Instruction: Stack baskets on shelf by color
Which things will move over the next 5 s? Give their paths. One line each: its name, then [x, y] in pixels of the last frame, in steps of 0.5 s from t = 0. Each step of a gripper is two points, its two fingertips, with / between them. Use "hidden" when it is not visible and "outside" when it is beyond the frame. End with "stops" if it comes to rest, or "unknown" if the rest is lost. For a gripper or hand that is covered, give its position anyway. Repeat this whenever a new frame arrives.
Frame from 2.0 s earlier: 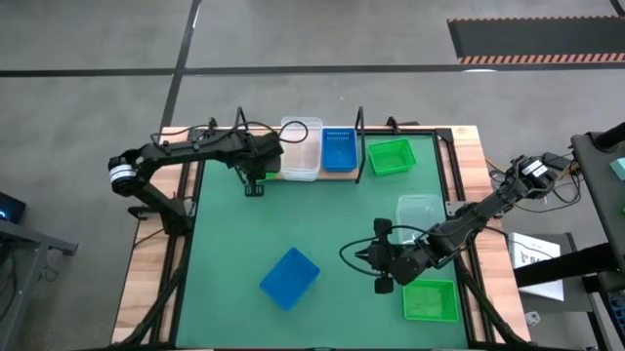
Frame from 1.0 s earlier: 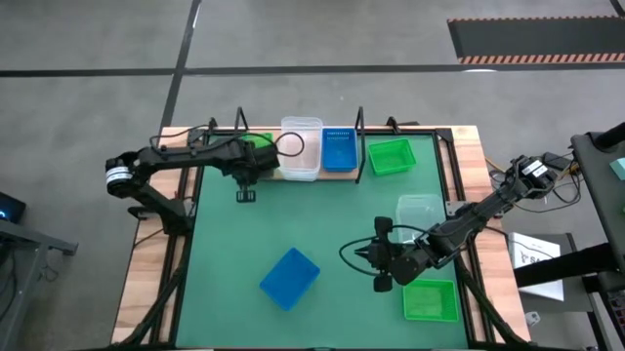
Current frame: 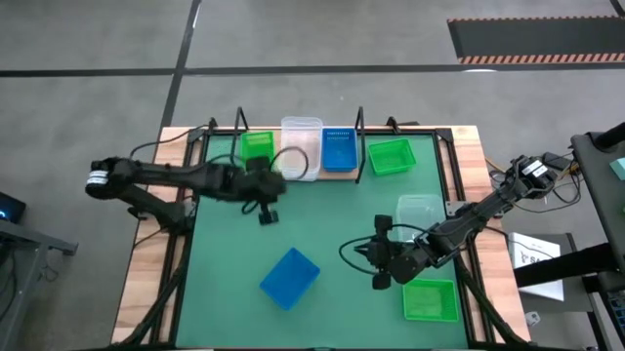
green plastic basket: [430, 300] [430, 300] [430, 300] [430, 300] [430, 300] [419, 293] [368, 286] [308, 200] [265, 143] [260, 137] [259, 143]
robot's left gripper: [282, 190]/[282, 190] [301, 231]/[301, 231] [301, 228]/[301, 228] [297, 201]/[297, 201] [289, 195]/[289, 195] [288, 195]/[288, 195] [271, 198]/[271, 198] [251, 192]/[251, 192] [244, 187]/[244, 187] stops
robot's right gripper: [354, 251]/[354, 251] [358, 247]/[359, 241] [394, 285]/[398, 279] [404, 319]/[413, 311] [400, 319]/[409, 311] [402, 317]/[403, 315] [376, 315]/[376, 314] [325, 230]/[325, 229] [284, 169]/[284, 169] [274, 158]/[274, 157] [272, 160]/[272, 159]

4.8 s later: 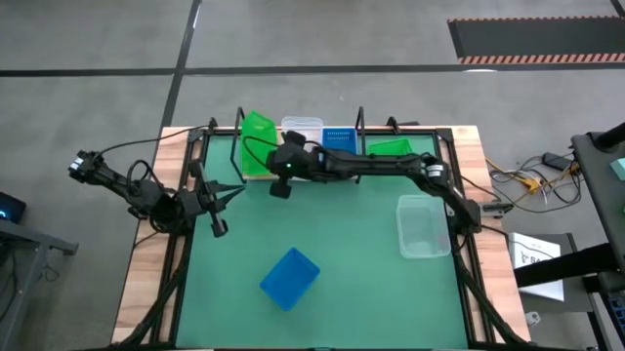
green plastic basket: [259, 141] [259, 146] [261, 154] stops
robot's left gripper: [244, 187]/[244, 187] [248, 190]/[248, 190] [248, 190]/[248, 190] [247, 189]/[247, 189] [248, 189]/[248, 189] [249, 182]/[249, 182] [263, 195]/[263, 195] [269, 175]/[269, 175] [268, 164]/[268, 164] [273, 165]/[273, 165] [274, 160]/[274, 160]
robot's right gripper: [271, 159]/[271, 158] [271, 162]/[271, 160] [267, 164]/[269, 157] [266, 163]/[266, 162] [276, 173]/[276, 172] [279, 170]/[279, 170] [345, 206]/[345, 206] [376, 222]/[376, 222] [386, 236]/[386, 236] [387, 243]/[387, 243] [385, 241]/[385, 241]

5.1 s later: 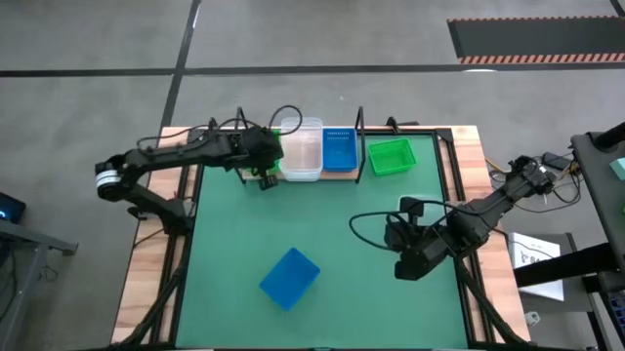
blue plastic basket: [290, 279] [290, 279] [290, 279] [290, 279] [290, 279] [290, 279] [289, 278] [291, 273] [283, 268] [288, 252] [299, 192]
robot's left gripper: [273, 159]/[273, 159] [279, 188]/[279, 188] [287, 196]/[287, 196] [287, 192]/[287, 192] [275, 185]/[275, 185] [270, 191]/[270, 191] [264, 193]/[264, 193] stops
robot's right gripper: [384, 240]/[384, 240] [372, 248]/[372, 247] [348, 272]/[344, 262] [325, 281]/[318, 269] [285, 289]/[284, 278] [275, 298]/[276, 288] [276, 303]/[277, 293] [277, 302]/[278, 293] [280, 293]/[280, 292] [299, 279]/[299, 279] [308, 217]/[308, 217]

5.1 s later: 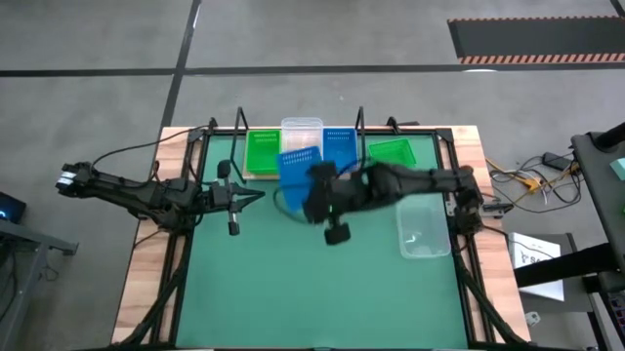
blue plastic basket: [302, 178] [318, 153] [339, 142] [341, 145] stops
robot's left gripper: [265, 193]/[265, 193] [265, 193]/[265, 193] [265, 193]/[265, 193] [265, 192]/[265, 192] [265, 192]/[265, 192] [265, 192]/[265, 192] [265, 192]/[265, 192] [266, 193]/[266, 193] [270, 196]/[270, 196] [278, 199]/[278, 199] [277, 199]/[277, 199]
robot's right gripper: [310, 206]/[310, 206] [322, 177]/[322, 177] [337, 157]/[337, 157] [339, 156]/[339, 156] [338, 160]/[338, 160] [340, 162]/[340, 156] [338, 159]/[338, 159] [338, 172]/[338, 172] [342, 234]/[342, 234] [396, 265]/[396, 257] [430, 266]/[428, 255]

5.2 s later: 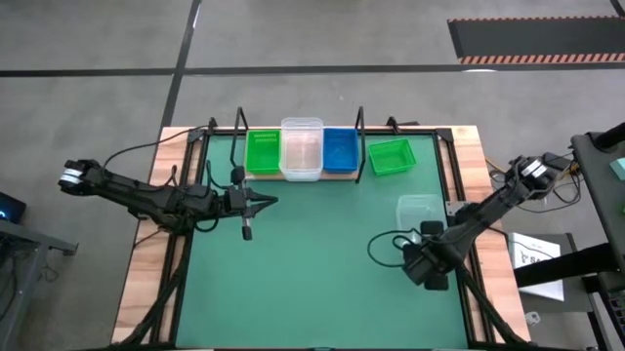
clear plastic container: [423, 226] [404, 239] [365, 198] [326, 158] [309, 142] [305, 142] [303, 143] stops
robot's left gripper: [278, 199]/[278, 199] [278, 199]/[278, 199] [278, 199]/[278, 199] [278, 199]/[278, 199] [278, 198]/[278, 198] [278, 198]/[278, 198] [278, 198]/[278, 198] [265, 198]/[265, 198] [258, 195]/[258, 195] [267, 203]/[267, 203] [298, 243]/[298, 243]
robot's right gripper: [429, 267]/[428, 258] [400, 272]/[400, 272] [341, 265]/[341, 265] [317, 184]/[317, 184] [300, 156]/[300, 156] [297, 158]/[297, 157] [297, 156]/[298, 149] [277, 135]/[277, 134] [281, 129]/[281, 129] [308, 213]/[308, 213] [320, 226]/[320, 226]

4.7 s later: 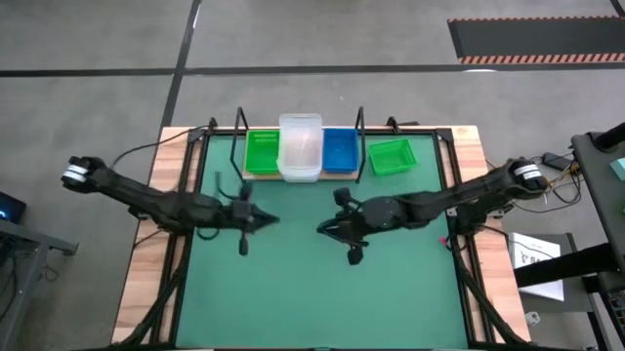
robot's left gripper: [278, 219]/[278, 219] [306, 246]/[306, 246] [308, 241]/[308, 241] [309, 236]/[309, 236] [287, 224]/[287, 224] [278, 223]/[278, 223] stops
robot's right gripper: [316, 228]/[316, 228] [322, 223]/[322, 223] [323, 224]/[323, 223] [327, 241]/[327, 241] [344, 244]/[344, 244] [363, 217]/[363, 217] [364, 209]/[364, 209] [376, 189]/[376, 189] [376, 177]/[378, 173] [376, 168]/[381, 161] [374, 176]/[376, 170]

